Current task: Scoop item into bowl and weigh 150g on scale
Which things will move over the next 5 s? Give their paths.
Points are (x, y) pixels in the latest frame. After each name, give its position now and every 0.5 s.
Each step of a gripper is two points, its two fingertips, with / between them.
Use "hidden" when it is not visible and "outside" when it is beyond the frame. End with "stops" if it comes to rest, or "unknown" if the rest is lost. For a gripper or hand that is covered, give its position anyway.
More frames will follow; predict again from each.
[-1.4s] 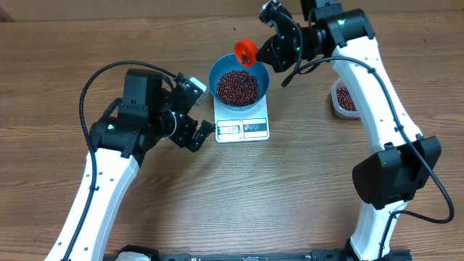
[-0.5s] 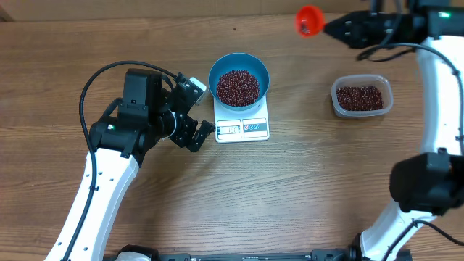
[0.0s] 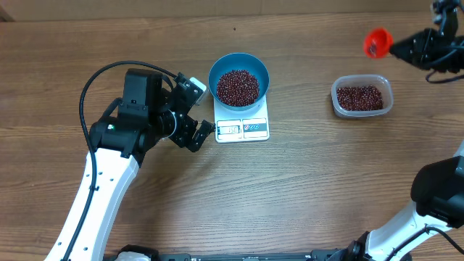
red scoop with blue handle tip: (386, 46) (382, 60) (379, 75) (376, 90) (373, 92) (370, 95) (371, 102) (372, 107) stops
robot's right gripper: (392, 55)/(392, 55) (384, 78)/(384, 78) (387, 79)/(387, 79) (374, 89)/(374, 89) (368, 83)/(368, 83) (366, 85)/(371, 92) (363, 93)/(382, 115) (369, 100)/(397, 121) (396, 79)/(424, 104) (413, 58)/(442, 88) (425, 51)/(454, 84)

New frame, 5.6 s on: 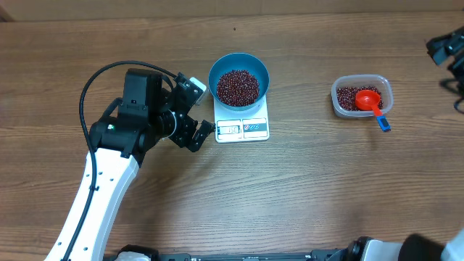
robot's right gripper: (432, 51)/(462, 86) (428, 82)/(460, 117) (425, 82)/outside (394, 90)/(447, 92) (344, 124)/(389, 117) (321, 151)/(362, 137) (320, 152)/(359, 141) stops

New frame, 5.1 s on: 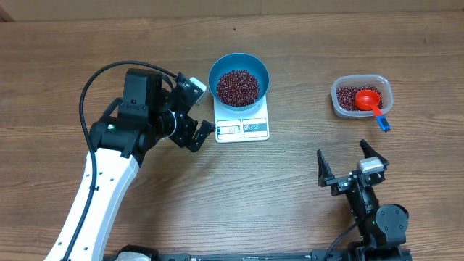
robot's left gripper: (183, 105)/(213, 127) (183, 105)/(213, 127) (168, 90)/(203, 115) (136, 120)/(179, 134) (121, 143)/(165, 150) (123, 148)/(164, 152) stops

